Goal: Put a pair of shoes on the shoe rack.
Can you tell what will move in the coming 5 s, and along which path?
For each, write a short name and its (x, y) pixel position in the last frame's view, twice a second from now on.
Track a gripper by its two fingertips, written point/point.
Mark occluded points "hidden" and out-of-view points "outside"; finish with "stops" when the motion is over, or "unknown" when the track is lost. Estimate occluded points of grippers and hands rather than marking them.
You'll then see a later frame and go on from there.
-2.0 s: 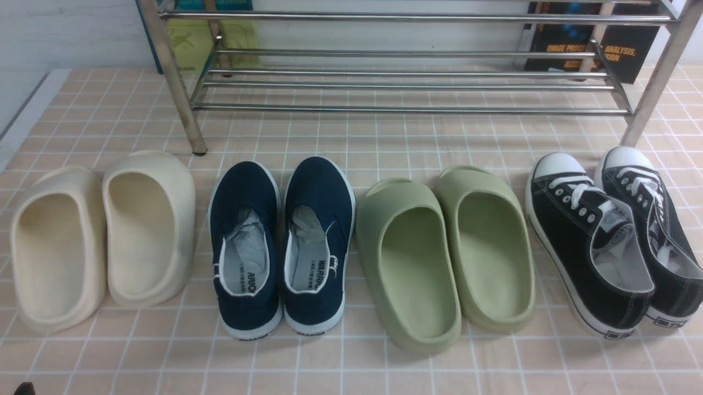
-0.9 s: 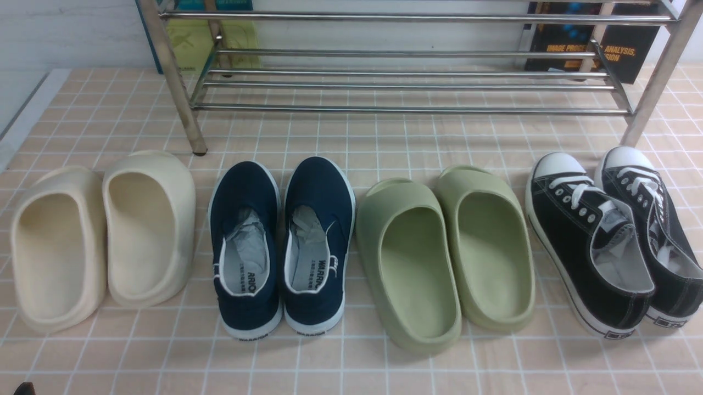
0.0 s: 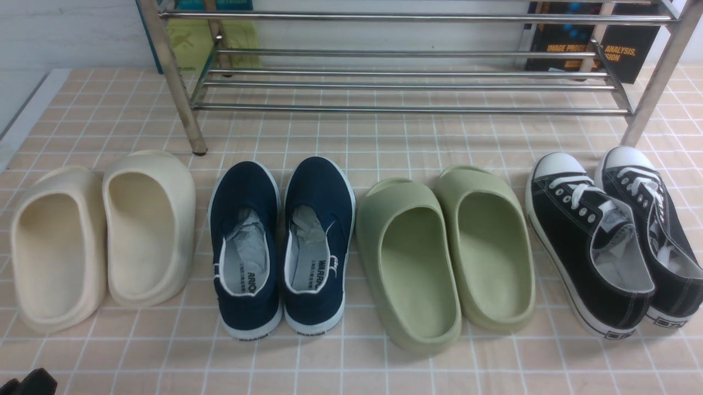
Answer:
navy canvas slip-on shoe: (246, 250) (246, 250) (246, 250) (246, 250) (246, 250) (245, 251) (234, 198) (225, 108) (241, 85) (254, 67) (255, 74)
robot's left gripper: (14, 387)/(40, 379) (32, 367)/(34, 350) outside (14, 302)/(21, 303) (184, 250)/(228, 254) (228, 271)/(261, 272) (225, 235)/(229, 235) (215, 131)/(218, 131) (244, 93)/(246, 93) (259, 71)/(266, 70) (222, 63)/(250, 62)

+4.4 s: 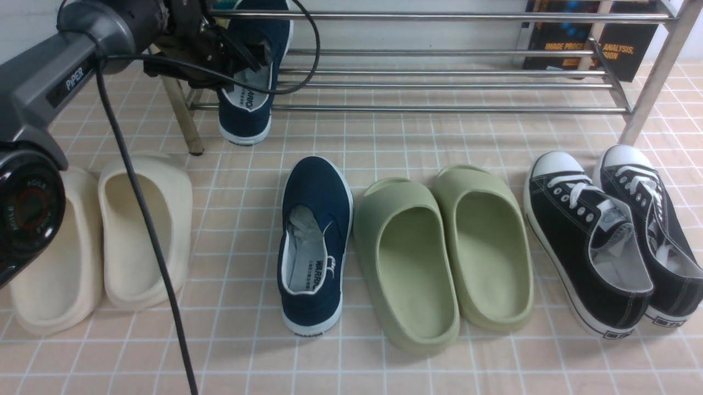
navy canvas slip-on shoe: (316, 245) (316, 245) (316, 245) (316, 245) (316, 245) (316, 245) (316, 245) (316, 245) (317, 244) (333, 166) (322, 120)
robot's left gripper: (259, 74)/(264, 74) (239, 66)/(265, 64) (233, 115)/(243, 115) (272, 126)/(273, 126) (269, 96)/(271, 96) (211, 40)/(246, 41) (242, 235)/(281, 241) (277, 256)/(316, 255) (312, 283)/(326, 283) (322, 178)/(325, 178) (309, 126)/(312, 125)

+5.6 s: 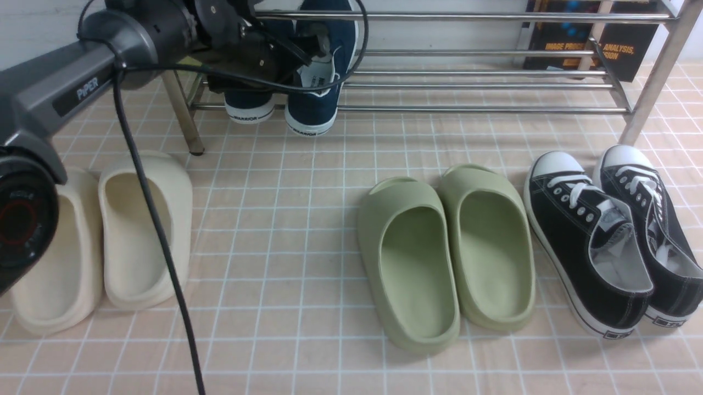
navy canvas slip-on shoe: (321, 61) (321, 73) stops
robot's left gripper: (327, 75)/(331, 73) (310, 59)/(332, 52) (331, 139)/(331, 139) (348, 110)/(348, 110) (264, 7)/(266, 7) outside outside outside outside outside outside

